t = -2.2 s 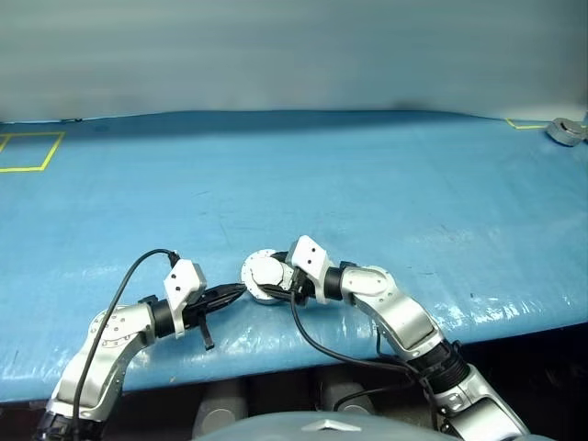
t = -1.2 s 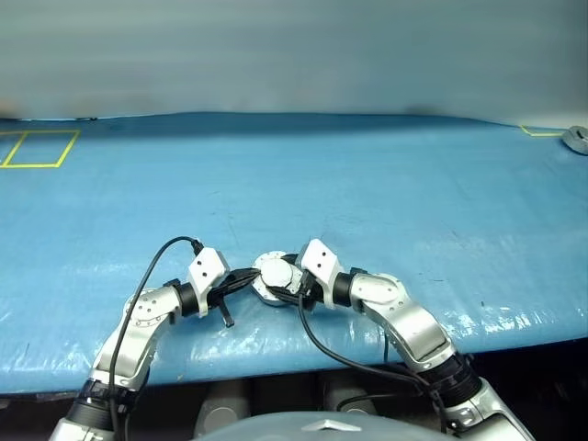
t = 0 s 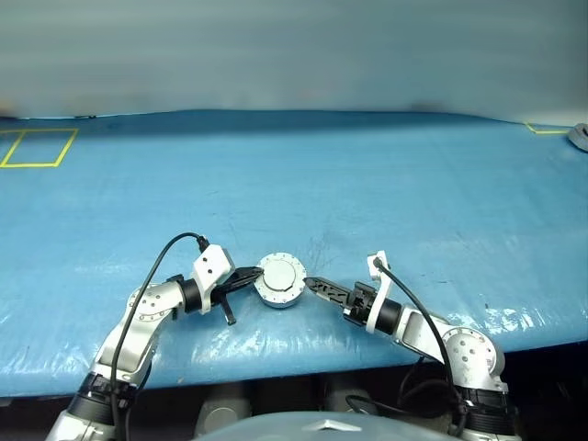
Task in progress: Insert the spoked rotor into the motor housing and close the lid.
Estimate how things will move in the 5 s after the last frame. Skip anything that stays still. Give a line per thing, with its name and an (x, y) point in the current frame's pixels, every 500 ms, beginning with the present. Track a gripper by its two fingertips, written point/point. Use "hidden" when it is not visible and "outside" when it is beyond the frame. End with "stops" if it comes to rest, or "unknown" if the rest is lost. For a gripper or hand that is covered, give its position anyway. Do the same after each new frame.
round silver lid: (280, 277) (280, 277) (277, 276) (272, 271) (266, 262) (268, 243) (274, 239) (267, 238) (266, 236) (274, 236) (278, 231)
round metal motor housing: (280, 282) (280, 282) (278, 280) (273, 274) (267, 266) (269, 247) (275, 243) (267, 241) (267, 240) (274, 240) (278, 235)
left gripper: (263, 269)/(264, 272) (262, 269)/(263, 272) (260, 268)/(260, 270) (254, 264)/(254, 267) (241, 245)/(242, 248) (230, 220)/(231, 222) (236, 226)/(237, 229) (244, 231)/(245, 234) (249, 235)/(250, 238) (253, 239)/(254, 242) (229, 227)/(229, 230)
right gripper: (303, 279)/(308, 284) (285, 286)/(293, 290) (281, 289)/(288, 294) (280, 284)/(287, 291) (277, 273)/(283, 281) (285, 246)/(289, 255) (289, 241)/(293, 251) (278, 239)/(283, 250) (277, 237)/(281, 248) (288, 239)/(291, 250) (294, 237)/(295, 247)

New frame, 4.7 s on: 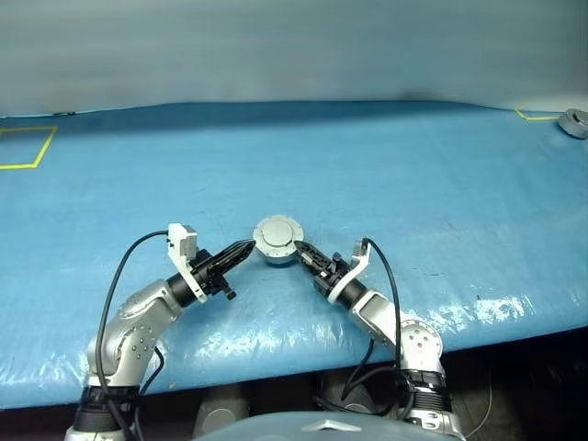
round silver lid: (278, 236) (275, 224) (267, 205) (265, 209) (263, 212) (265, 212) (269, 212) (270, 213) (243, 202) (211, 199) (180, 204)
round metal motor housing: (278, 241) (275, 228) (267, 208) (265, 212) (263, 216) (265, 215) (269, 214) (270, 215) (244, 204) (212, 201) (181, 207)
left gripper: (254, 241)/(255, 243) (223, 221)/(222, 226) (236, 215)/(234, 224) (256, 206)/(253, 221) (270, 201)/(265, 218) (271, 200)/(266, 216) (272, 199)/(268, 214) (274, 201)/(269, 216) (246, 189)/(243, 205) (214, 186)/(212, 202) (183, 192)/(181, 208)
right gripper: (294, 241)/(297, 251) (293, 231)/(294, 242) (287, 213)/(289, 227) (285, 216)/(288, 230) (283, 219)/(287, 232) (285, 218)/(289, 231) (287, 216)/(291, 231) (287, 214)/(291, 235) (283, 212)/(285, 227) (289, 213)/(291, 226) (299, 217)/(301, 229)

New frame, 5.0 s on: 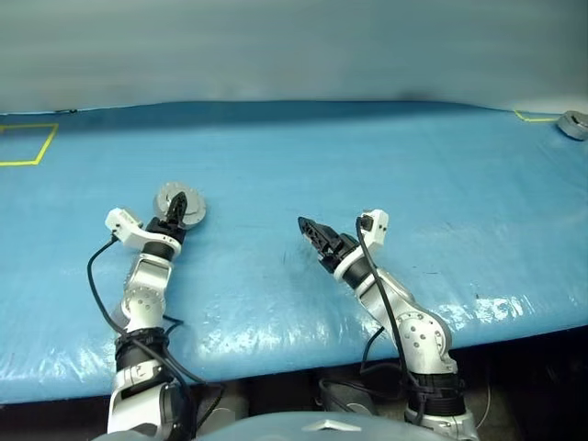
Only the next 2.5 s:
round silver lid: (180, 204) (164, 212) (155, 219) stops
round metal motor housing: (181, 207) (165, 216) (156, 224) stops
left gripper: (183, 192)/(181, 208) (169, 200)/(168, 218) (105, 200)/(109, 216) (120, 171)/(154, 173) (163, 208)/(205, 209) (147, 245)/(191, 240)
right gripper: (299, 217)/(301, 229) (293, 219)/(296, 231) (287, 226)/(290, 238) (302, 216)/(321, 218) (334, 221)/(362, 216) (352, 243)/(382, 238)

